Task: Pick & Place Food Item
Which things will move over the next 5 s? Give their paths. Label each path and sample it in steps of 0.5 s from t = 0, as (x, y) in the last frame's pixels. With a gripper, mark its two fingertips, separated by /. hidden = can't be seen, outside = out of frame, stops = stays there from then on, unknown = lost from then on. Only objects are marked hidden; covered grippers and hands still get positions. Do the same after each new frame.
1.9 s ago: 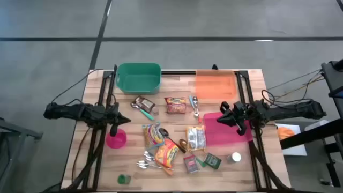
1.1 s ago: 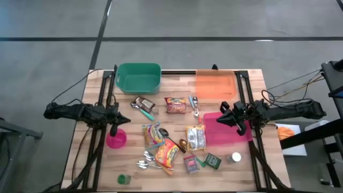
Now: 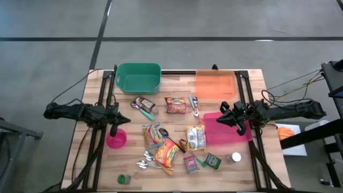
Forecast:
robot's left gripper: (131, 121)/(131, 121) (131, 121)/(131, 121) (131, 121)/(131, 121) (133, 116)/(133, 117) (140, 112)/(140, 113) (149, 107)/(149, 108) (155, 112)/(155, 112) (155, 111)/(155, 111) (154, 114)/(155, 119) (156, 107)/(157, 115) (154, 111)/(154, 119)
robot's right gripper: (216, 121)/(216, 120) (217, 109)/(217, 109) (210, 102)/(210, 101) (204, 94)/(204, 93) (201, 92)/(201, 92) (207, 89)/(207, 88) (208, 89)/(209, 88) (208, 89)/(209, 88) (208, 89)/(209, 89) (207, 94)/(207, 93) (207, 95)/(207, 95)

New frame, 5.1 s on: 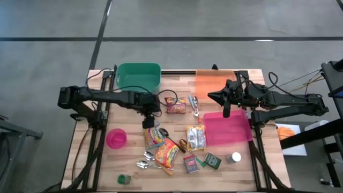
robot's left gripper: (153, 111)/(154, 119) (153, 104)/(155, 117) (154, 105)/(156, 116) (156, 106)/(157, 117) (155, 106)/(156, 117) (156, 108)/(157, 114) (156, 108)/(156, 113) (154, 107)/(156, 112) (152, 93)/(154, 97) (142, 82)/(146, 85) (134, 75)/(138, 78)

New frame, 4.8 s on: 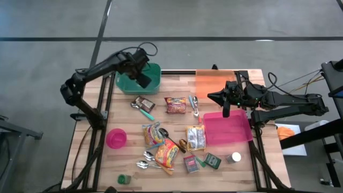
small clear spice jar: (139, 82) (135, 78) (132, 76) (131, 77) (130, 77) (131, 79) (131, 80) (131, 81) (130, 84) (128, 87) (126, 90)
robot's left gripper: (137, 77)/(141, 80) (130, 72)/(135, 74) (129, 73)/(134, 74) (128, 74)/(133, 75) (127, 75)/(132, 75) (128, 77)/(133, 77) (128, 79)/(134, 79) (128, 79)/(134, 79) (125, 83)/(131, 84) (126, 87)/(132, 89) (124, 90)/(130, 91)

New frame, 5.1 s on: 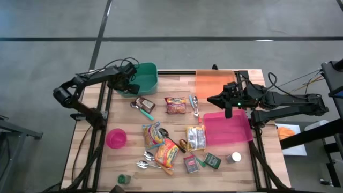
robot's left gripper: (124, 90)/(129, 92) (123, 90)/(130, 92) (122, 89)/(132, 92) (123, 88)/(133, 90) (125, 85)/(135, 88) (131, 86)/(140, 90) (140, 98)/(147, 105) (143, 100)/(149, 108) (147, 106)/(151, 114) (147, 108)/(150, 118) (141, 109)/(144, 119)
robot's right gripper: (206, 100)/(206, 100) (206, 101)/(206, 100) (206, 101)/(206, 100) (206, 101)/(206, 100) (206, 101)/(206, 100) (206, 100)/(206, 100) (205, 94)/(205, 94) (197, 94)/(197, 93) (189, 97)/(192, 94) (186, 98)/(191, 92) (179, 110)/(180, 102)

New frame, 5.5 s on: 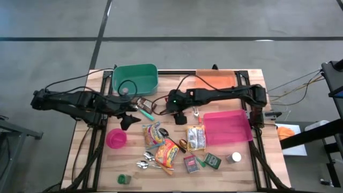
red snack packet: (176, 105) (176, 105) (177, 106) (178, 106) (179, 106) (179, 104) (190, 108) (206, 116) (214, 127) (213, 130) (215, 131)
robot's right gripper: (171, 115)/(169, 107) (168, 118)/(166, 110) (169, 115)/(167, 109) (169, 109)/(169, 109) (169, 110)/(169, 110) (170, 106)/(170, 106) (183, 106)/(183, 106) (202, 111)/(202, 111) (208, 122)/(208, 122) (208, 127)/(208, 127) (208, 126)/(208, 126)

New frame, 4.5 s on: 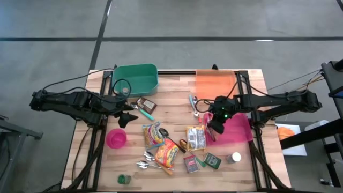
robot's right gripper: (208, 127)/(208, 127) (208, 126)/(208, 126) (207, 124)/(207, 123) (206, 121)/(206, 120) (206, 122)/(208, 120) (205, 123)/(209, 119) (206, 123)/(211, 118) (205, 129)/(208, 123) (213, 134)/(219, 130) (208, 137)/(215, 132) (193, 114)/(200, 110)

